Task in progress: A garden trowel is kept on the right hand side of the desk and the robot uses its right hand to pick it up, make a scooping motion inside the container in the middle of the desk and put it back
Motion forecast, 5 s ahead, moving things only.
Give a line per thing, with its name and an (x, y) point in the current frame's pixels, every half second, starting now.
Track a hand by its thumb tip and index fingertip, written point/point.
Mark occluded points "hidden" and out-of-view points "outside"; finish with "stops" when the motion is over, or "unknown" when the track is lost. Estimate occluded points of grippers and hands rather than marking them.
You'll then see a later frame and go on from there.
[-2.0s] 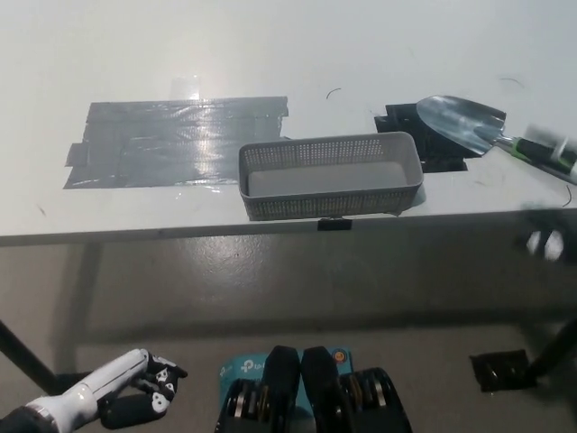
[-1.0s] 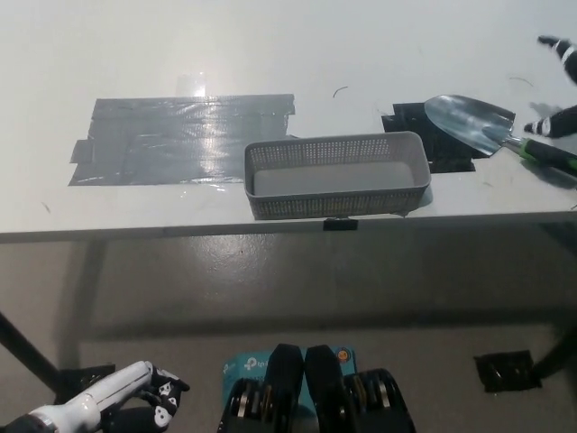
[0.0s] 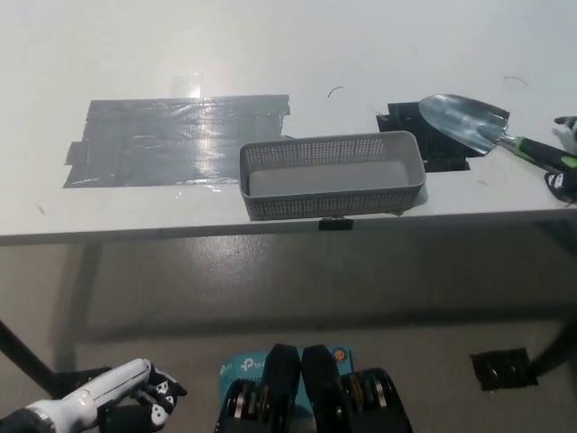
garden trowel with green and black handle: (504, 141) (507, 142) (512, 144) (514, 145) (511, 149) (511, 150) (511, 149) (513, 146) (534, 75) (512, 41) (454, 101)
left robot hand: (170, 400)/(186, 393) (173, 390)/(189, 386) (175, 387)/(191, 382) (169, 396)/(186, 390) (166, 400)/(184, 392) (167, 402)/(185, 393) (165, 408)/(182, 400) (164, 414)/(181, 406) (162, 419)/(180, 413) stops
right robot hand: (546, 176)/(554, 120) (537, 177)/(527, 132) (541, 176)/(523, 136) (538, 172)/(524, 137) (528, 170)/(519, 140) (529, 173)/(519, 143) (529, 174)/(520, 144) (534, 172)/(523, 139) (558, 101)/(544, 67) (542, 65)/(521, 33) (497, 119)/(467, 92)

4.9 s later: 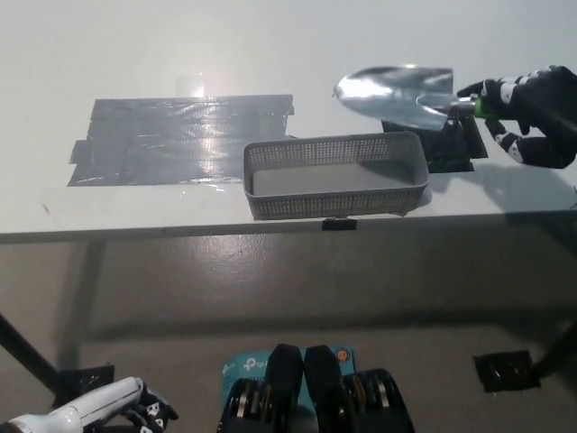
garden trowel with green and black handle: (445, 103) (489, 92) (454, 111) (467, 130) (468, 136) (453, 148) (411, 165) (349, 173) (350, 150) hidden hidden
left robot hand: (160, 422)/(177, 418) (159, 402)/(176, 400) (161, 399)/(177, 394) (162, 396)/(178, 392) (164, 389)/(181, 383) (167, 380)/(184, 373) (172, 378)/(189, 371) (177, 387)/(195, 380) (177, 397)/(194, 390) (175, 400)/(193, 395) (171, 406)/(188, 399)
right robot hand: (488, 122)/(458, 94) (536, 106)/(502, 83) (499, 116)/(462, 100) (513, 129)/(479, 114) (508, 132)/(474, 122) (491, 145)/(462, 130) (446, 165)/(419, 150) (384, 179)/(357, 161) (385, 170)/(359, 141) (454, 50)/(431, 40) (495, 83)/(480, 73)

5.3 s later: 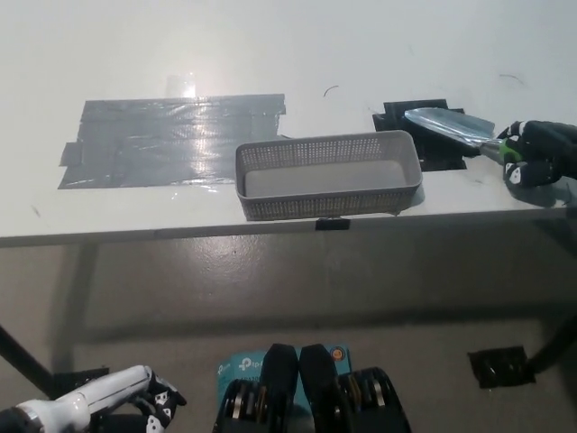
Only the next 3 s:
left robot hand: (168, 410)/(185, 402) (167, 415)/(184, 408) (166, 419)/(183, 415) (165, 422)/(182, 418) (163, 429)/(180, 424) (166, 430)/(183, 427) (168, 429)/(185, 426)
right robot hand: (508, 157)/(498, 138) (504, 178)/(495, 129) (503, 196)/(494, 118) (507, 224)/(502, 151) (482, 377)/(491, 319) (482, 365)/(481, 311) (490, 354)/(483, 304)

